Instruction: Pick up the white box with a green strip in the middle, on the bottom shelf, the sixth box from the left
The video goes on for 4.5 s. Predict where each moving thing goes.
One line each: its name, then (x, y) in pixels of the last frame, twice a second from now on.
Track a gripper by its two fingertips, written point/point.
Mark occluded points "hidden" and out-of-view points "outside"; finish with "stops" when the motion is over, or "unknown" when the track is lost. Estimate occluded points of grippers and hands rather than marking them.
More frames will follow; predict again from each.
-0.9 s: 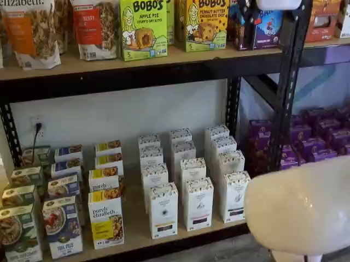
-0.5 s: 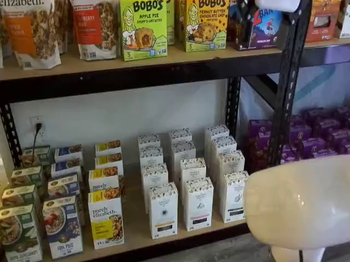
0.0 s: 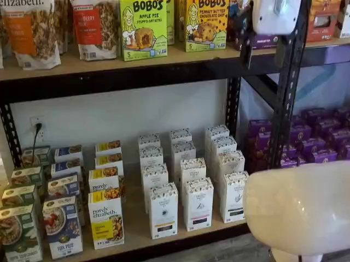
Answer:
black two-finger gripper with white housing: (246, 68)/(279, 68) (240, 101)/(272, 98) (234, 129)/(264, 124) (230, 151)/(257, 147) (226, 174)/(249, 170) (223, 188)/(247, 183) (222, 189)/(246, 185) (221, 191)/(245, 186) (223, 188)/(247, 184) (226, 185)/(249, 181)

